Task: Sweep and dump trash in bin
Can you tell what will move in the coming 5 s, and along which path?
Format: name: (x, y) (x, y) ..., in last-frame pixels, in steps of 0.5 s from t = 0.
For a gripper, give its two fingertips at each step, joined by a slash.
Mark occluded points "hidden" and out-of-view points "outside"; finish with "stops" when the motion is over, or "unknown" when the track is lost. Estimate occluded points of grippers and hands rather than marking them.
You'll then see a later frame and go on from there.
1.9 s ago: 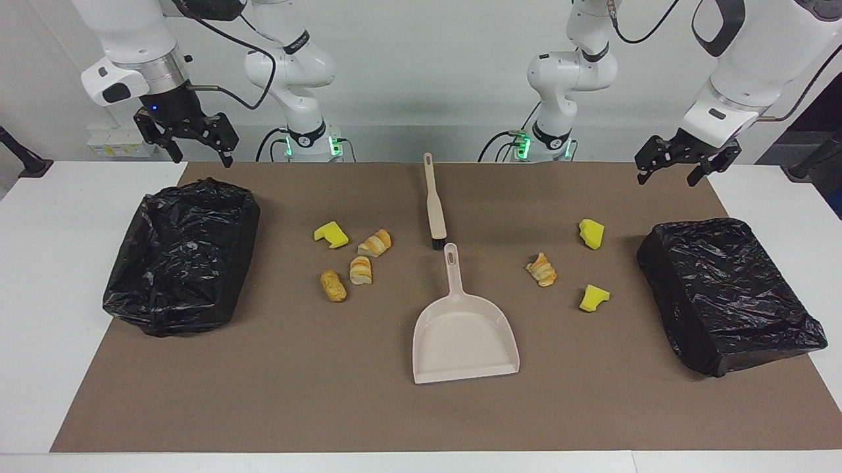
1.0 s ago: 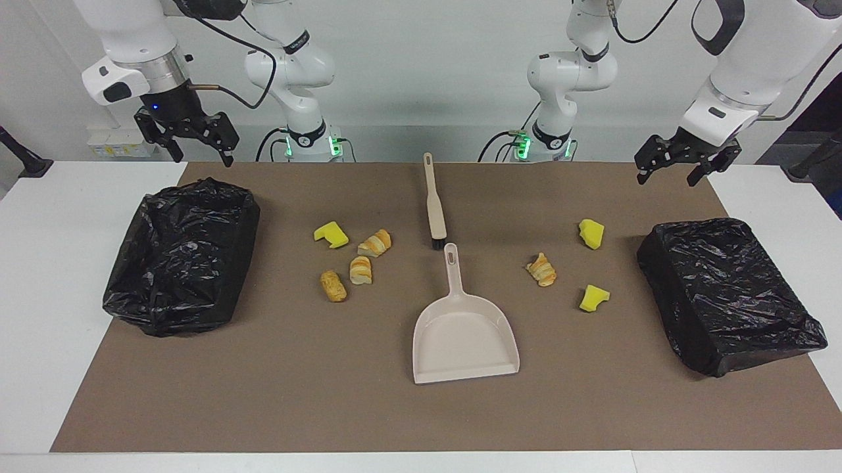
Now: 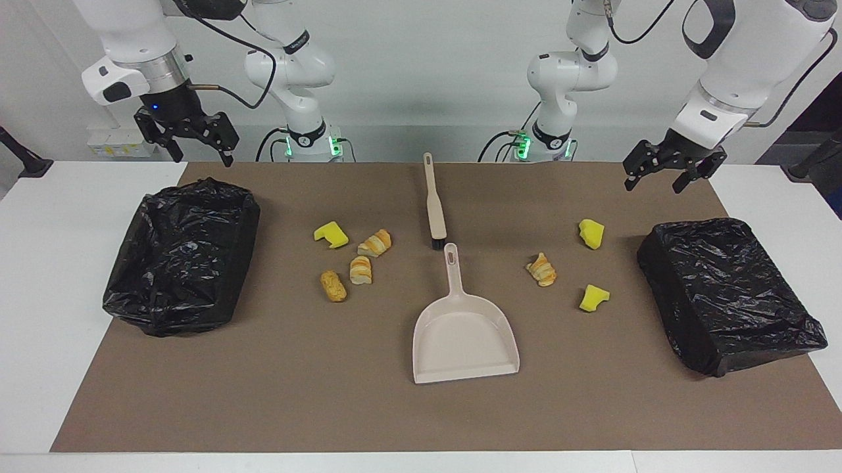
beige dustpan: (464, 328) (464, 328) (464, 328) (464, 328) (464, 328) (464, 328) (464, 328) (464, 330) (464, 330) (429, 323) (386, 291)
beige hand brush: (434, 205) (434, 205) (434, 205) (434, 205) (434, 205) (434, 205) hidden hidden hidden (475, 204) (522, 216)
robot's left gripper: (631, 188)/(676, 189) (606, 204)/(649, 207) (550, 209)/(590, 216) (486, 199)/(523, 207) (433, 183)/(466, 191) (409, 176)/(439, 182) (417, 184)/(432, 186) (424, 187)/(434, 188) (434, 187)/(442, 187) (466, 180)/(474, 180) (506, 190)/(515, 188)
robot's right gripper: (181, 160)/(227, 164) (180, 160)/(227, 164) (183, 158)/(229, 162) (201, 168)/(246, 171) (284, 214)/(328, 213) (395, 263)/(434, 259) (433, 272)/(470, 268) (441, 280)/(459, 277) (444, 280)/(456, 278) (403, 273)/(415, 269) (355, 248)/(367, 241)

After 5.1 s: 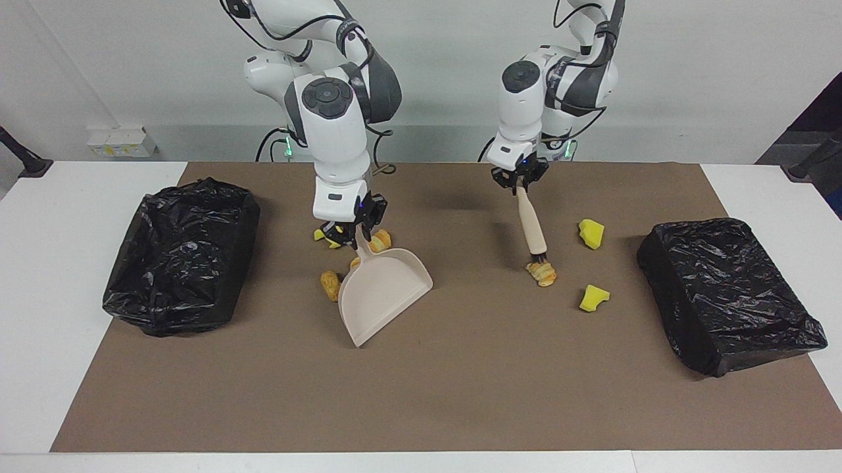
beige dustpan: (380, 286) (375, 282) (378, 281) (379, 281) (379, 281) (379, 281) (396, 270) (413, 258) (436, 252) (449, 253) (449, 255)
beige hand brush: (529, 218) (577, 236) (605, 246) (621, 250) (642, 245) (639, 248) (641, 252) (632, 266) (604, 271) (550, 259) (501, 245)
yellow sponge piece: (593, 297) (593, 297) (593, 297) (593, 297) (593, 297) (593, 297) (593, 297) (593, 297) (579, 297) (533, 288) (478, 271)
small croissant: (541, 269) (541, 269) (541, 269) (541, 269) (541, 269) (541, 269) (541, 269) (541, 269) (541, 269) (521, 262) (484, 250)
robot's left gripper: (513, 193)/(523, 191) (564, 208)/(574, 207) (601, 221)/(612, 220) (610, 221)/(621, 221) (625, 219)/(635, 218) (624, 223)/(634, 222) (624, 226)/(634, 225) (609, 247)/(619, 247) (575, 241)/(585, 242) (538, 229)/(547, 230) (491, 216)/(500, 219)
robot's right gripper: (355, 247)/(366, 240) (414, 259)/(417, 258) (400, 250)/(406, 248) (321, 247)/(349, 226) (318, 244)/(345, 222) (329, 241)/(338, 234) (338, 239)/(345, 230) (368, 240)/(371, 230) (393, 247)/(395, 237) stops

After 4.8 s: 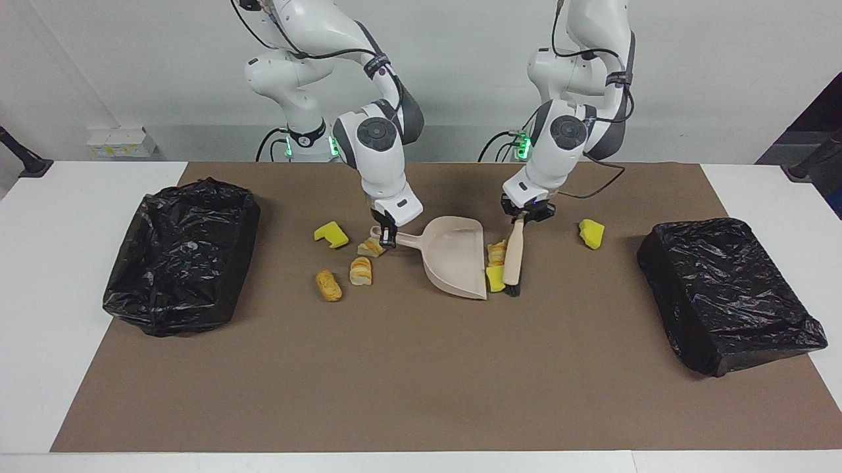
beige dustpan: (449, 255) (449, 256) (449, 256) (449, 256) (449, 256) (449, 256) (449, 256) (449, 256) (449, 256) (442, 261) (400, 254)
beige hand brush: (514, 248) (484, 240) (491, 232) (545, 223) (578, 212) (592, 207) (569, 223) (543, 235) (490, 248) (514, 244) (499, 219)
yellow sponge piece: (591, 233) (591, 233) (591, 233) (591, 233) (591, 233) (583, 236) (559, 248) (525, 255) (457, 261) (450, 266) (407, 259)
yellow sponge piece: (496, 277) (456, 263) (432, 255) (431, 255) (430, 256) (430, 256) (430, 256) (430, 256) (430, 256) (423, 259) (379, 251)
small croissant: (499, 254) (466, 245) (446, 240) (447, 241) (446, 242) (446, 242) (446, 242) (446, 242) (446, 242) (441, 244) (401, 237)
robot's left gripper: (512, 222)/(521, 224) (468, 208)/(476, 211) (487, 199)/(496, 199) (534, 198)/(541, 194) (566, 186)/(573, 180) (564, 189)/(570, 184) (544, 207)/(552, 204) (494, 216)/(503, 215) (478, 223)/(487, 223) (507, 216)/(516, 215) (487, 186)/(496, 186)
robot's right gripper: (392, 248)/(393, 238) (391, 248)/(393, 238) (391, 248)/(393, 238) (390, 249)/(392, 240) (390, 250)/(392, 240) (390, 250)/(392, 240) (390, 250)/(392, 240) (390, 250)/(392, 240) (390, 250)/(392, 240) (380, 253)/(383, 243) (338, 243)/(341, 232)

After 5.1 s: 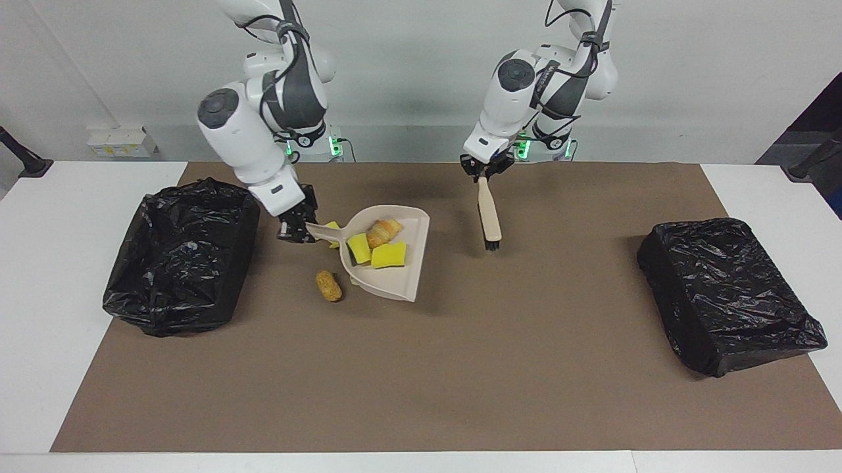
beige dustpan: (382, 250) (267, 226) (150, 217) (141, 230) (138, 222) (156, 208) (234, 230) (329, 272) (433, 320) (479, 324) (479, 326)
beige hand brush: (487, 208) (472, 200) (467, 197) stops
yellow sponge piece: (388, 255) (274, 232) (165, 225) (204, 262) (210, 267) stops
yellow sponge piece: (359, 247) (244, 222) (128, 215) (174, 257) (181, 261) (184, 258) (181, 264) stops
small croissant: (383, 233) (276, 208) (166, 203) (197, 242) (206, 250) stops
robot's left gripper: (474, 181)/(483, 180) (455, 174)/(463, 173) (455, 177)/(464, 176) (455, 179)/(485, 175) (485, 179)/(517, 175) (543, 184)/(578, 184) (592, 170)/(632, 175) (635, 166)/(680, 170) (647, 176)/(692, 180) (649, 195)/(695, 199) (650, 199)/(696, 203)
robot's right gripper: (308, 242)/(312, 230) (169, 204)/(177, 192) (56, 195)/(65, 184) (53, 205)/(59, 193) (52, 194)/(59, 182) (39, 137)/(48, 124) (150, 153)/(160, 143) (265, 215)/(279, 209) (404, 256)/(417, 252) (454, 263)/(466, 260) (450, 268)/(462, 266)

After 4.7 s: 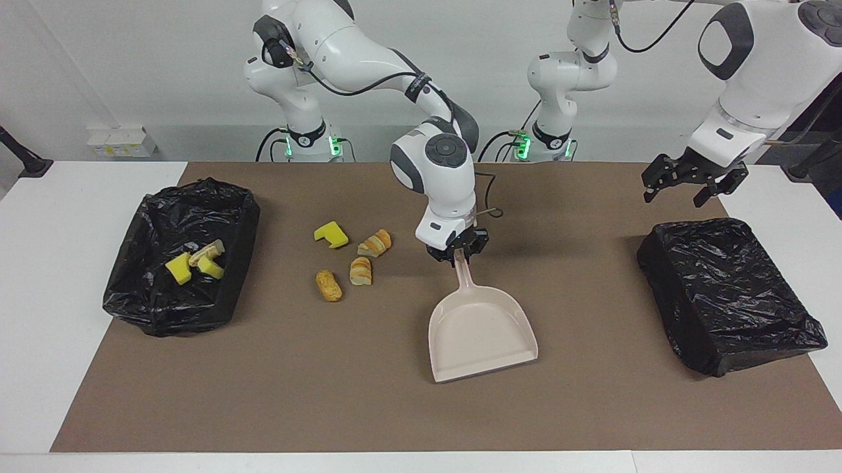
beige hand brush: (464, 196) (464, 196) (464, 196) (464, 196) (464, 196) (464, 196) (464, 196) (464, 196) (461, 197) (441, 183) (359, 175)
robot's right gripper: (453, 266)/(465, 264) (450, 269)/(462, 267) (436, 268)/(470, 262) (396, 195)/(436, 190) (428, 154)/(462, 147) (447, 171)/(478, 165) (443, 173)/(471, 168) (454, 171)/(463, 170) (450, 171)/(459, 170) (419, 133)/(428, 132) (356, 131)/(366, 131)

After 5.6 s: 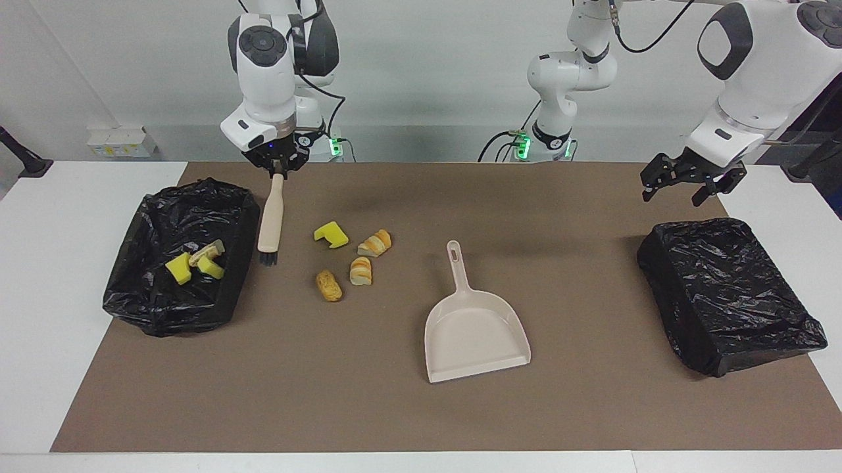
beige dustpan: (475, 327) (475, 327) (475, 327) (475, 327) (475, 327) (475, 327) (480, 330) (498, 334) (508, 312) (507, 282) (499, 261)
beige hand brush: (272, 214) (268, 233) (272, 241) (302, 255) (323, 259) (309, 241) (316, 227) (347, 231) (351, 224) (333, 209) (334, 202)
yellow sponge piece: (331, 234) (331, 234) (331, 234) (331, 234) (331, 234) (331, 234) (338, 236) (362, 242) (371, 239) (352, 227) (350, 225)
small croissant: (375, 243) (375, 243) (375, 243) (375, 243) (375, 243) (375, 243) (377, 243) (385, 243) (397, 243) stops
small croissant: (360, 271) (360, 271) (360, 271) (360, 271) (362, 269) (369, 268) (371, 269) (377, 271) stops
golden bread roll: (329, 285) (329, 285) (329, 285) (329, 285) (343, 283) (352, 281) (353, 281) (356, 284) stops
robot's left gripper: (649, 198)/(695, 202) (636, 203)/(681, 208) (543, 239)/(583, 239) (491, 253)/(526, 250) (450, 257)/(484, 253) (439, 274)/(469, 268) (452, 277)/(464, 275) (494, 282)/(507, 282) (534, 259)/(546, 265) (556, 247)/(562, 257) (535, 234)/(539, 244)
robot's right gripper: (274, 175)/(285, 176) (272, 202)/(282, 203) (279, 216)/(289, 217) (295, 222)/(305, 222) (328, 223)/(337, 222) (305, 197)/(315, 199) (311, 195)/(321, 196) (349, 204)/(358, 204) (351, 190)/(360, 190) (325, 173)/(335, 175) (339, 174)/(348, 175)

